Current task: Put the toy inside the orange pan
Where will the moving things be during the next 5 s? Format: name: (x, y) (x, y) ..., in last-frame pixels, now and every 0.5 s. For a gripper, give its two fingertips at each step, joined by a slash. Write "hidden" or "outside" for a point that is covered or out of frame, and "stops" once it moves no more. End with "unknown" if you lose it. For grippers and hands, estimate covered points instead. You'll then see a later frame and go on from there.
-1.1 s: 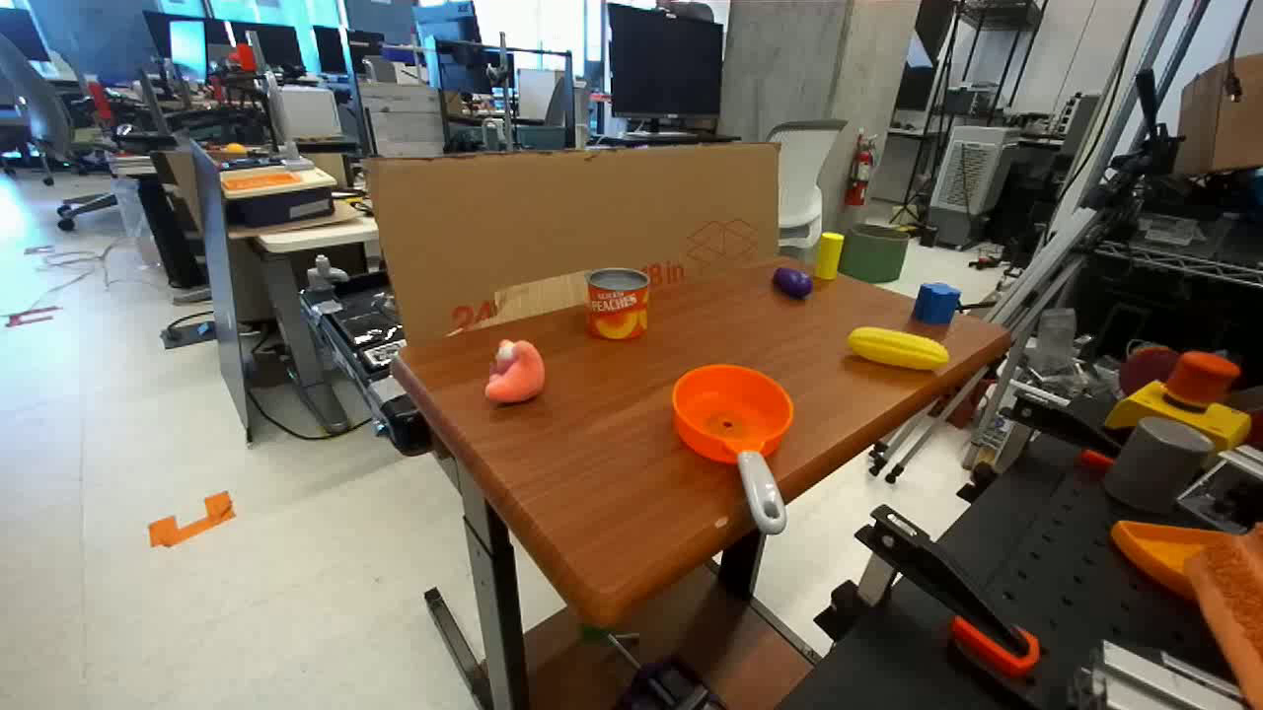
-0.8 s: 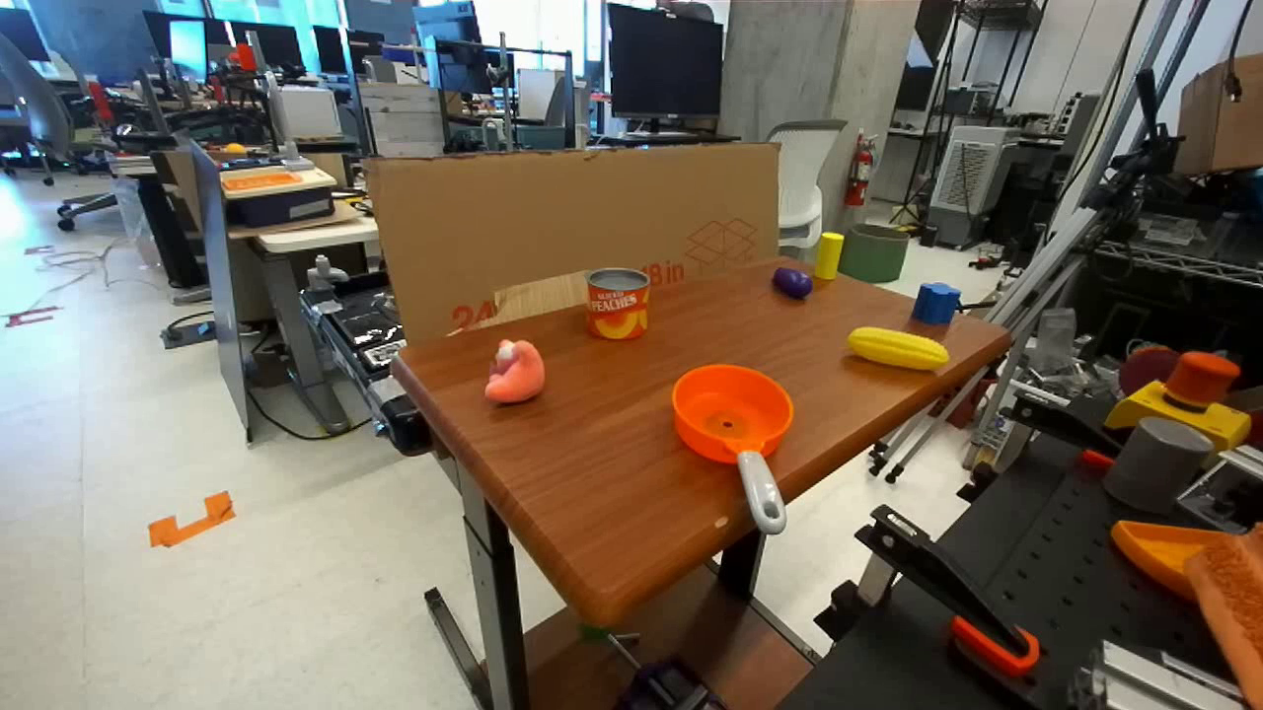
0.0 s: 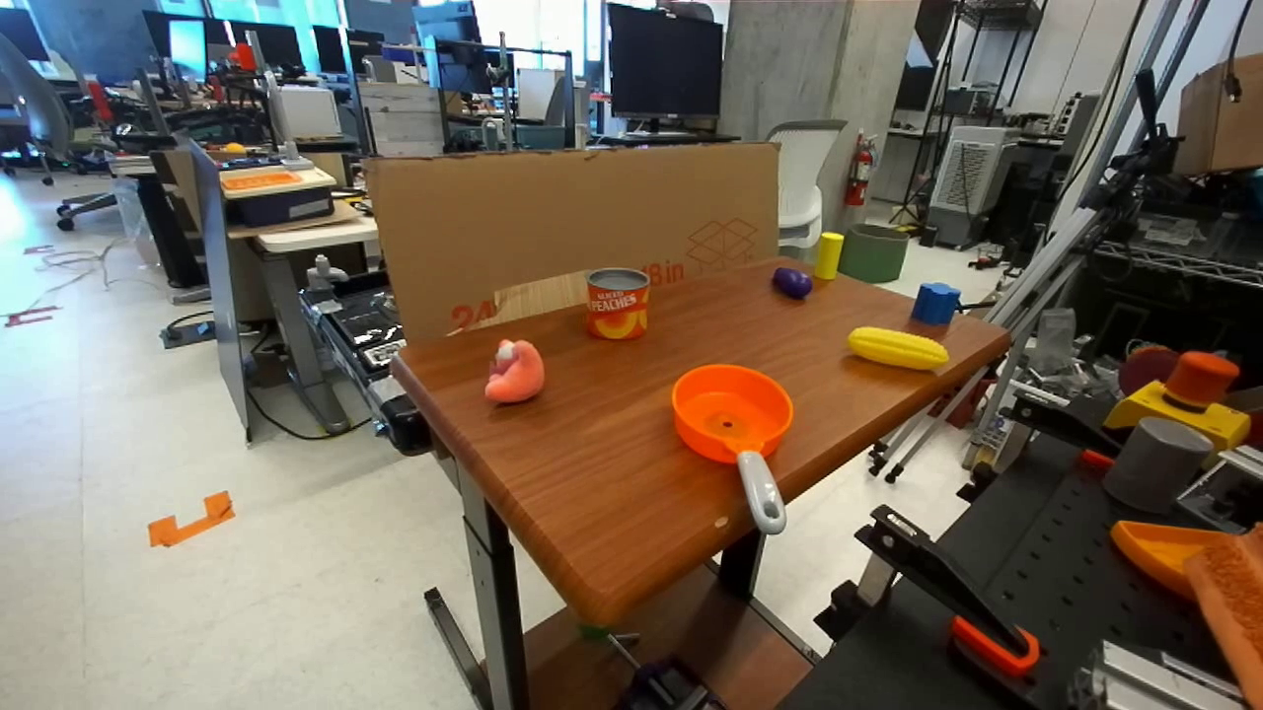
pink plush toy: (515, 373) (515, 373) (515, 373) (514, 373) (499, 371) (467, 348) (483, 264) (595, 265) (705, 319) (757, 351) (787, 373)
black robot gripper: outside (498, 63)/(619, 86) (465, 252)/(571, 241) (468, 351)/(556, 325) (474, 384)/(520, 361) (451, 354)/(466, 335) (459, 279)/(479, 258) (568, 286)/(583, 264) (679, 340)/(692, 316) (729, 373)/(744, 345) (756, 396)/(778, 365)

